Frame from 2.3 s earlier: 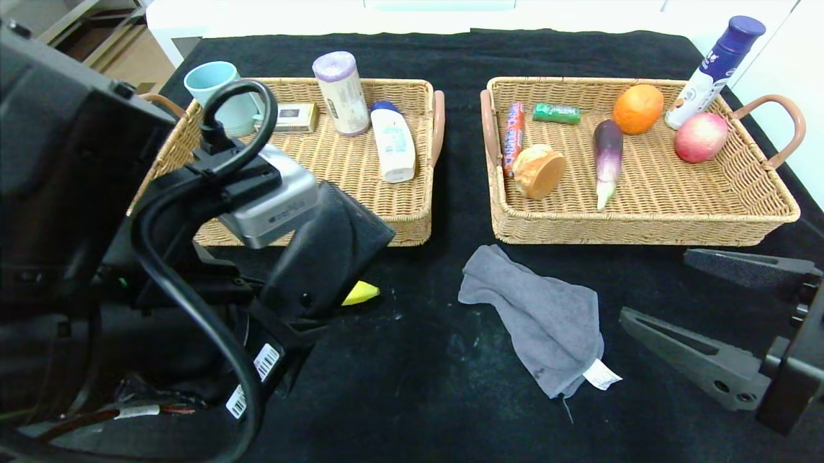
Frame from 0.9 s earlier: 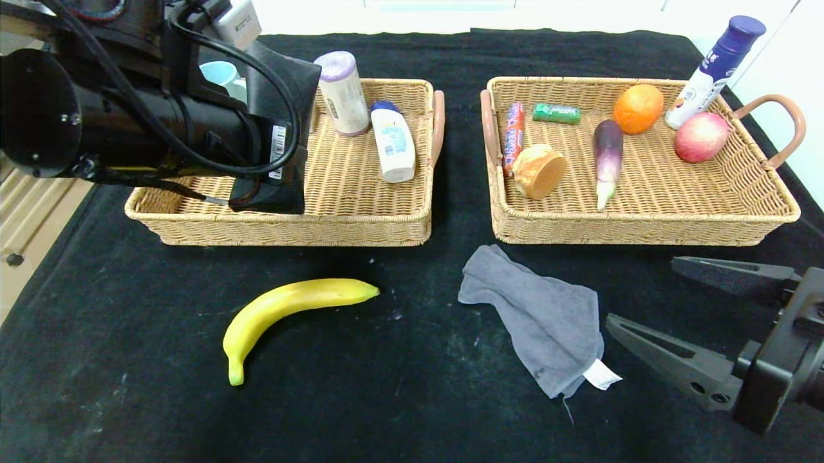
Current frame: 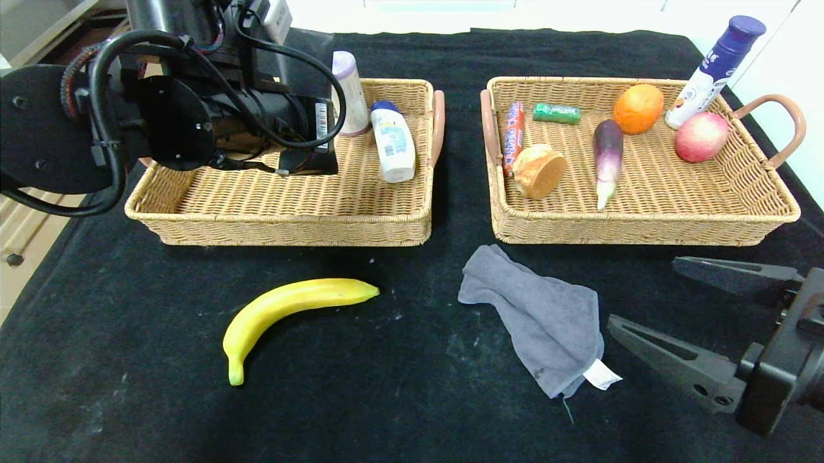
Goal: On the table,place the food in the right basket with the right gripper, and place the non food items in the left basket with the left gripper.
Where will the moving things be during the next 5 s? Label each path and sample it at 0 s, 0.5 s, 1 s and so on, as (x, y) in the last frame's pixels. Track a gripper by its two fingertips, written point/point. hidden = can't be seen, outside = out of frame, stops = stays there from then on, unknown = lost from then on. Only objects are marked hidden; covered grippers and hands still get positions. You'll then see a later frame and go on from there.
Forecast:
black leather case: (305, 76) (312, 81) (319, 92) (354, 153) (361, 158) (365, 158) (366, 158) hidden hidden (366, 158) (366, 158)
robot's left gripper: (305, 116)/(333, 119) (311, 121)/(338, 124) (310, 123)/(339, 126) (296, 121)/(351, 128) (287, 120)/(354, 128) (286, 125)/(362, 136) (315, 146)/(398, 166) (367, 174)/(457, 206) (417, 224)/(506, 271) (450, 248)/(537, 300) (457, 259)/(534, 307)
robot's right gripper: (614, 333)/(673, 271) (616, 333)/(674, 270) (615, 334)/(673, 272) (614, 336)/(672, 274) (613, 340)/(671, 275) (614, 341)/(671, 276) (624, 335)/(682, 268) (650, 320)/(708, 253) (670, 308)/(727, 241) (716, 269)/(776, 210) (752, 252)/(812, 193)

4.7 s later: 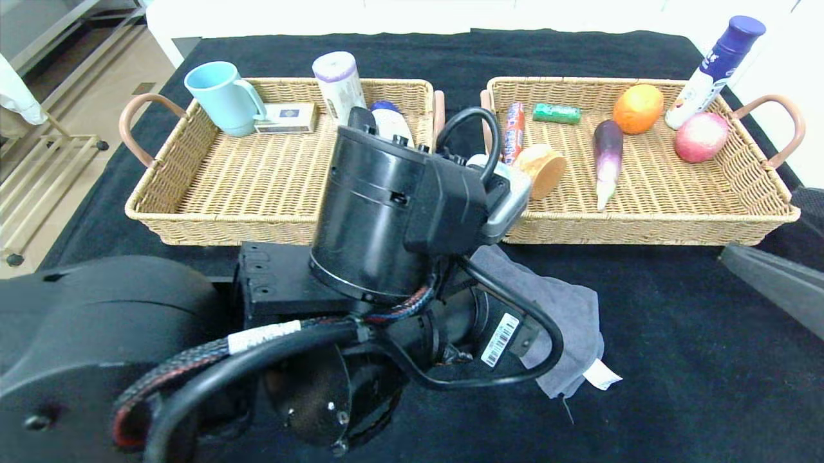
gray cloth: (539, 318) (539, 318) (539, 318) (539, 318) (539, 318) (539, 318) (540, 322) (538, 326) (537, 327) (525, 310) (503, 279)
robot's left gripper: (457, 256)/(541, 308) (459, 261)/(534, 306) (469, 259)/(539, 304) (477, 267)/(544, 311) (481, 274)/(546, 317) (479, 280)/(544, 323) (496, 295)/(526, 315) (507, 304)/(514, 309) (507, 305)/(514, 309) (506, 282)/(514, 287) (486, 253)/(495, 258)
robot's right gripper: (732, 261)/(793, 202) (754, 253)/(813, 194) (749, 261)/(808, 199) (741, 267)/(800, 204) (740, 268)/(799, 205) (733, 272)/(793, 209) (730, 273)/(791, 210) (728, 275)/(788, 211) (740, 270)/(800, 206) (766, 259)/(823, 196) (734, 271)/(795, 208)

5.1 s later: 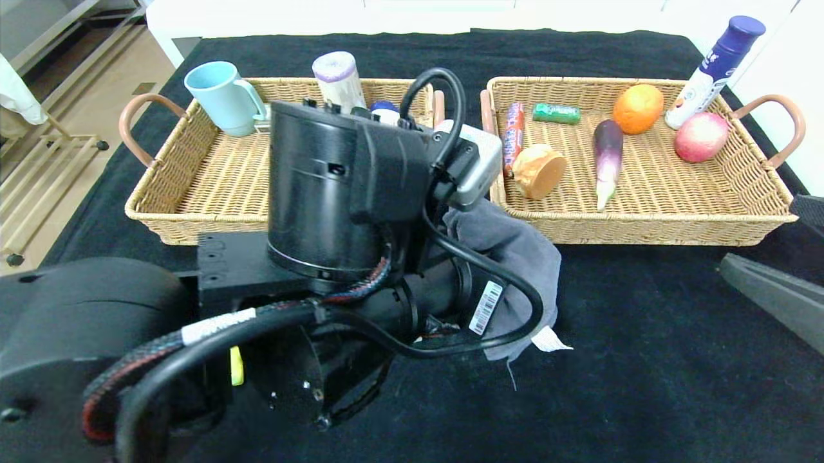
gray cloth: (500, 274) (443, 225) (378, 186) (320, 159) (277, 135) (276, 135) (282, 157) (284, 183) stops
robot's left gripper: (479, 246)/(488, 251) (419, 204)/(429, 207) (352, 167)/(361, 170) (289, 151)/(297, 152) (242, 120)/(250, 120) (247, 126)/(255, 126) (235, 132)/(273, 134) (227, 138)/(286, 141) (224, 148)/(293, 157) (225, 200)/(298, 221) (228, 272)/(296, 305)
robot's right gripper: (728, 274)/(789, 211) (707, 284)/(769, 221) (697, 290)/(760, 227) (692, 294)/(754, 230) (681, 303)/(743, 238) (678, 306)/(740, 240) (677, 308)/(739, 241) (677, 307)/(739, 240) (675, 310)/(736, 243) (668, 315)/(729, 247) (666, 321)/(726, 250)

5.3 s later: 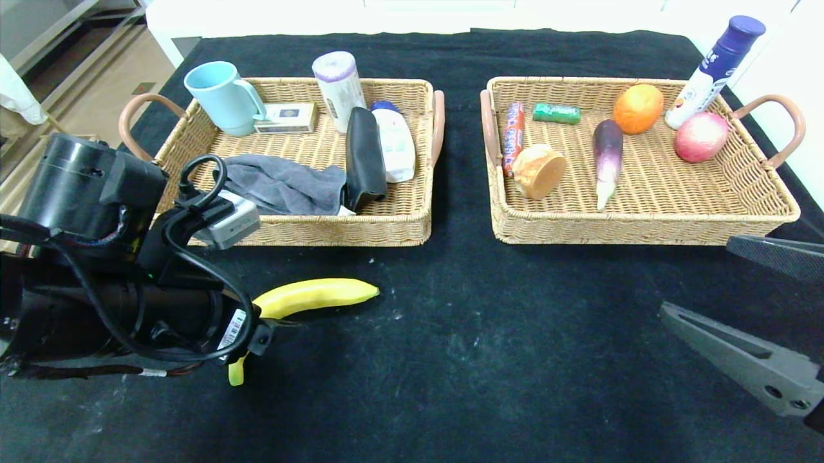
yellow banana: (286, 310) (286, 310) (290, 308) (298, 303) (301, 302) (304, 299) (327, 296) (408, 299) (488, 296) (544, 296) (550, 304)
robot's left gripper: (232, 294)/(298, 327) (246, 299)/(310, 331) (249, 301)/(310, 331) (269, 312)/(293, 324) (273, 314)/(293, 324) (273, 309)/(293, 320) (297, 303)/(318, 317) (375, 311)/(398, 328) (451, 314)/(477, 330) (501, 314)/(528, 329) (508, 326)/(533, 340)
robot's right gripper: (667, 322)/(726, 250) (667, 323)/(726, 251) (666, 325)/(725, 254) (662, 331)/(721, 258) (658, 336)/(716, 262) (651, 340)/(710, 266) (651, 341)/(710, 266) (670, 315)/(735, 245) (695, 303)/(760, 231) (700, 302)/(765, 230) (686, 312)/(751, 239)

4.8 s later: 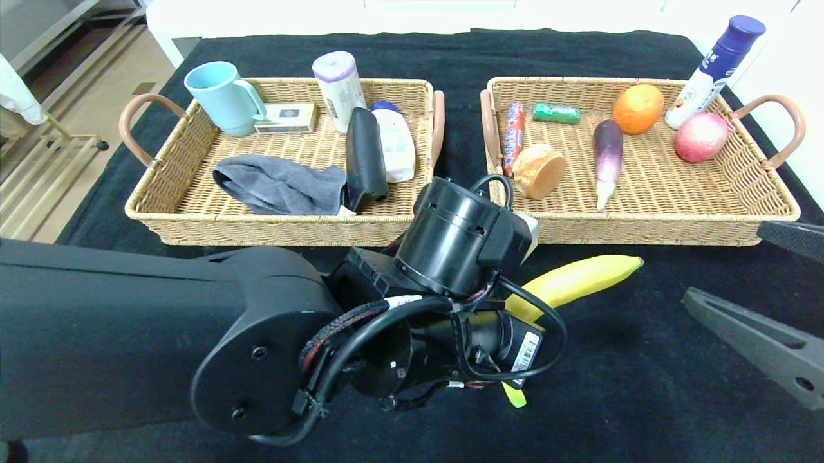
yellow banana: (551, 300) (549, 311) (536, 327) (536, 335) stops
robot's left gripper: (508, 319)/(534, 333) (508, 328)/(533, 342) (498, 323)/(544, 349) (480, 305)/(547, 345) (414, 300)/(481, 360) (331, 298)/(386, 366) (300, 321)/(350, 405) (289, 299)/(343, 377) (289, 301)/(342, 380) (285, 296)/(339, 376) (281, 296)/(335, 378)
robot's right gripper: (692, 308)/(757, 235) (679, 316)/(745, 243) (676, 322)/(740, 247) (698, 311)/(759, 235) (678, 306)/(740, 240) (638, 295)/(703, 250) (610, 309)/(678, 272) (587, 304)/(663, 291) (584, 303)/(674, 314) (530, 312)/(620, 329) (507, 321)/(594, 343)

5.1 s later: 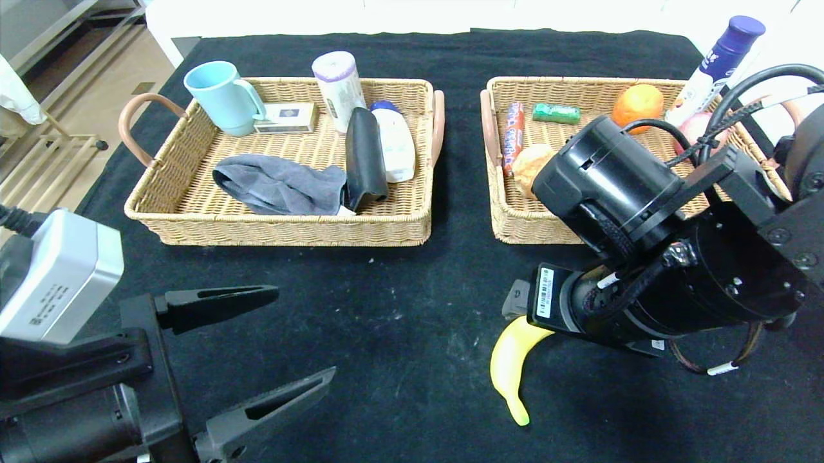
yellow banana: (536, 337) (536, 337) (536, 337) (536, 337) (536, 337) (541, 343) (547, 349) (549, 351) (567, 338) (605, 307) (633, 273)
robot's left gripper: (281, 295)/(335, 378) (281, 297)/(335, 381) (279, 295)/(333, 380) (278, 296)/(331, 383) (278, 297)/(331, 385) (276, 296)/(330, 385) (277, 298)/(330, 387) (283, 306)/(336, 400) stops
robot's right gripper: (505, 320)/(592, 344) (505, 320)/(589, 348) (504, 323)/(586, 353) (504, 324)/(584, 353) (502, 328)/(582, 357) (509, 338)/(568, 358) (524, 343)/(553, 353) (522, 345)/(551, 355) (533, 344)/(563, 353) (570, 315)/(603, 321) (607, 265)/(641, 270)

